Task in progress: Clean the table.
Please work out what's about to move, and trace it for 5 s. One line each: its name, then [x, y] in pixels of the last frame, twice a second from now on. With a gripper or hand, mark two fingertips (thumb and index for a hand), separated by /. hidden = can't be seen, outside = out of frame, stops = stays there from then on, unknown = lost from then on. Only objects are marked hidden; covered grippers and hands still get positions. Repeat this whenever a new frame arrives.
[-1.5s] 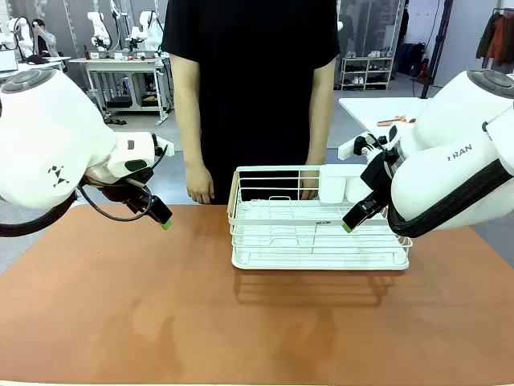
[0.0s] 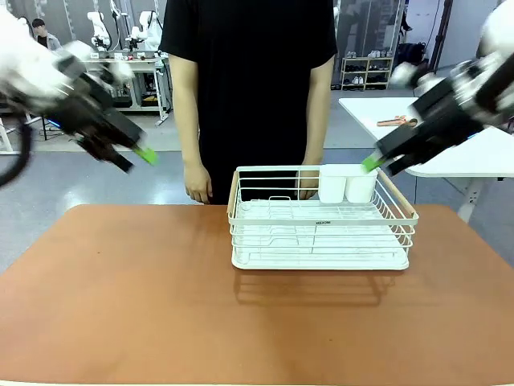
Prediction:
pink-handled lint roller: [393, 122] [393, 122] [393, 122] [393, 122] [393, 122] [393, 122] [393, 122] [391, 114] [382, 103] [333, 109] [238, 123]
hand on the left: [210, 196]/[206, 203] [210, 196]/[205, 202] [209, 195]/[204, 202] [219, 195]/[214, 202] [247, 195]/[241, 202] [274, 195]/[268, 202] [301, 191]/[294, 198] [315, 186]/[306, 191] [309, 179]/[300, 187] [287, 154]/[280, 165] [242, 118]/[240, 136]
hand on the right: [298, 192]/[301, 199] [295, 192]/[299, 199] [293, 192]/[296, 199] [303, 183]/[305, 192] [331, 164]/[331, 172] [358, 144]/[356, 153] [377, 128]/[379, 135] [381, 119]/[390, 121] [377, 113]/[383, 117] [331, 111]/[336, 118] [247, 112]/[251, 120]
robot's left gripper: [152, 162]/[131, 169] outside outside outside stops
robot's right gripper: [389, 169]/[366, 164] outside outside outside outside stops

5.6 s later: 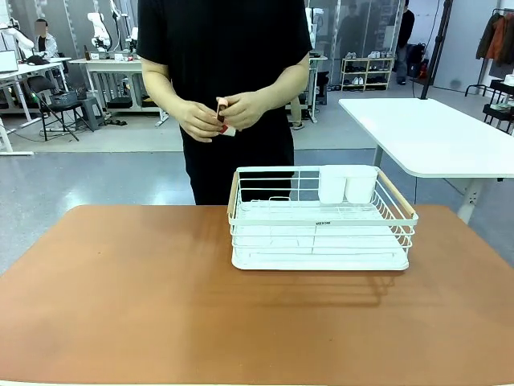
pink-handled lint roller: [222, 121] [186, 142] [167, 150] [154, 151] [140, 153] [134, 154] stops
hand on the left: [220, 117]/[222, 128] [183, 135]/[183, 148] [166, 141]/[166, 155] [153, 142]/[153, 156] [139, 144]/[139, 158] [133, 146]/[133, 160] stops
hand on the right: [219, 100]/[221, 113] [288, 170]/[287, 183] [326, 174]/[328, 185] [329, 177]/[332, 188] [305, 189]/[309, 197] [302, 192]/[305, 200] [303, 192]/[307, 200] stops
robot's left gripper: outside outside outside outside outside [17, 98]/[9, 144] [66, 113]/[54, 155] [91, 121]/[79, 163] [103, 126]/[92, 168] [108, 128]/[98, 168] [114, 134]/[108, 157]

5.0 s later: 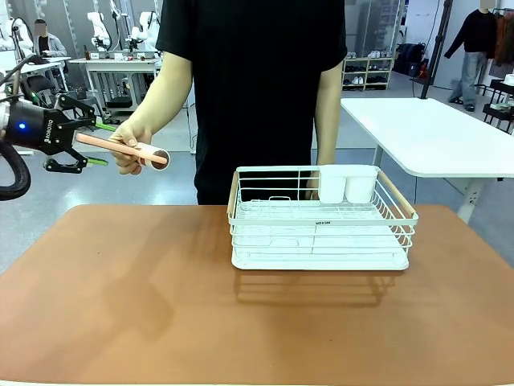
white wire dish rack: [320, 220] [320, 220] [320, 220] [320, 220] [320, 220] [321, 219] [321, 218] [318, 210] [310, 191] [303, 171] [279, 156]
hand on the left: [133, 144]/[133, 158] [132, 144]/[132, 158] [132, 144]/[132, 158] [153, 160]/[151, 172] [192, 189]/[193, 193] [209, 197]/[215, 201] [225, 198]/[224, 216] [233, 191]/[227, 216] [230, 171]/[222, 193] [227, 151]/[217, 171] [211, 135]/[201, 154]
hand on the right: [307, 192]/[310, 200] [305, 192]/[308, 200] [303, 192]/[307, 200] [302, 192]/[305, 200] [298, 192]/[301, 199] [314, 193]/[319, 203] [360, 194]/[368, 212] [385, 189]/[394, 212] [377, 174]/[384, 198] [369, 160]/[374, 183] [345, 146]/[349, 170]
robot's left gripper: [114, 134]/[108, 157] [113, 144]/[112, 148] stops

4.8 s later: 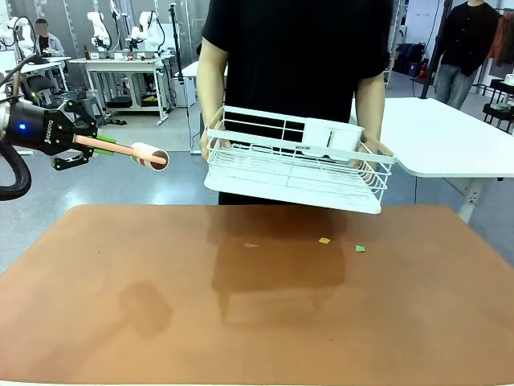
pink-handled lint roller: [133, 153] [133, 153] [133, 153] [139, 162] [149, 171] [163, 179] [186, 191] [216, 205] [246, 219] [262, 232] [271, 237]
white wire dish rack: [296, 161] [254, 148] [230, 144] [204, 131] [192, 124] [202, 128] [211, 129] [221, 128] [230, 127] [236, 127] [237, 127]
hand on the left: [224, 140]/[214, 158] [191, 129]/[182, 148] [166, 131]/[162, 148] [153, 122]/[147, 138] [146, 116]/[141, 133] [151, 117]/[148, 135] [157, 117]/[155, 134] [165, 116]/[163, 133] [174, 115]/[171, 132] [178, 115]/[175, 132] [179, 115]/[176, 132]
hand on the right: [362, 150]/[366, 174] [318, 138]/[324, 164] [293, 129]/[296, 152] [272, 119]/[277, 144] [262, 114]/[269, 141] [272, 116]/[277, 142] [280, 117]/[285, 142] [288, 116]/[294, 139] [296, 115]/[302, 137] [301, 115]/[307, 136] [302, 116]/[308, 136]
robot's left gripper: [113, 142]/[111, 151] [113, 142]/[111, 151] [113, 142]/[111, 151] [114, 140]/[110, 148] [150, 166]/[145, 172] [158, 170]/[154, 176] [163, 173]/[159, 179] [225, 180]/[220, 185] [247, 199]/[242, 204] [252, 216]/[247, 220] [260, 222]/[255, 227]

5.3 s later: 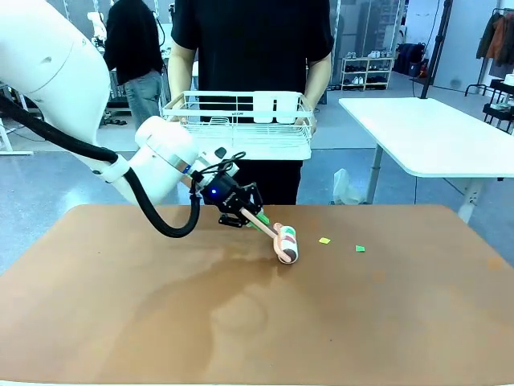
pink-handled lint roller: [277, 238] [261, 230] [246, 222] [230, 214] [214, 206] [198, 198] [183, 190] [167, 183] [70, 176] [79, 195] [82, 197]
yellow paper scrap: [324, 240] [306, 233] [287, 225] [269, 217] [250, 209] [232, 201] [213, 194] [195, 186] [100, 186] [105, 207] [107, 209]
green paper scrap: [360, 249] hidden hidden hidden hidden hidden hidden hidden [61, 177] [89, 196] [91, 198]
hand on the left: [180, 115]/[177, 132] [179, 116]/[176, 133] [178, 117]/[174, 133] [177, 117]/[173, 134] [176, 118]/[172, 135] [175, 119]/[171, 135] [174, 120]/[170, 136] [173, 120]/[169, 137] [171, 120]/[166, 137] [172, 121]/[167, 139] [176, 122]/[171, 140]
robot's left gripper: [268, 223]/[263, 228] [300, 225]/[295, 230] [338, 227]/[332, 232] [364, 228]/[358, 233] [364, 228]/[358, 233] [364, 228]/[358, 233] [342, 213]/[336, 218] [201, 168]/[196, 174] [39, 151]/[30, 155] [85, 177]/[75, 178] [74, 172]/[63, 173]

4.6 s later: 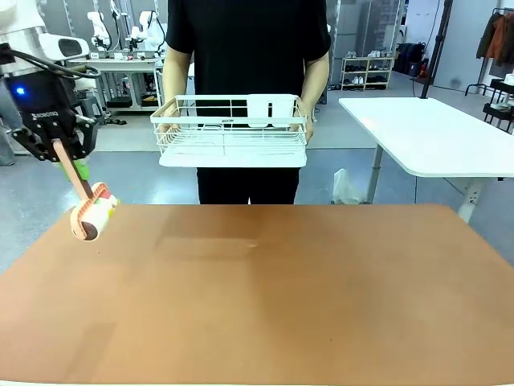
pink-handled lint roller: [87, 200] [81, 197] [79, 195] [79, 195] [79, 195] [79, 195] [79, 195] [79, 195] [81, 197] [93, 187] [99, 196]
white wire dish rack: [231, 132] [238, 133] [245, 135] [251, 145] [252, 175] [249, 215] [249, 229] stops
hand on the left: [172, 121]/[167, 139] [178, 122]/[172, 140] [184, 122]/[177, 140] [190, 127]/[183, 147] [183, 153]/[177, 173] [169, 191]/[162, 211] [166, 205]/[156, 224] [182, 191]/[179, 202] [205, 184]/[204, 192] [217, 186]/[215, 194] [207, 188]/[204, 196]
hand on the right: [298, 121]/[305, 143] [306, 123]/[313, 143] [315, 125]/[321, 147] [324, 133]/[329, 155] [328, 156]/[335, 177] [330, 187]/[339, 209] [333, 199]/[346, 222] [328, 189]/[335, 201] [329, 187]/[334, 198] [321, 185]/[325, 197] [305, 184]/[309, 195]
robot's left gripper: [86, 177]/[75, 178] [74, 172]/[64, 173] [76, 172]/[65, 174] [76, 172]/[65, 174] [76, 172]/[65, 174] [76, 172]/[65, 174] [76, 172]/[65, 174] [76, 172]/[65, 174] [76, 173]/[66, 174] [85, 165]/[75, 169] [99, 171]/[95, 177]

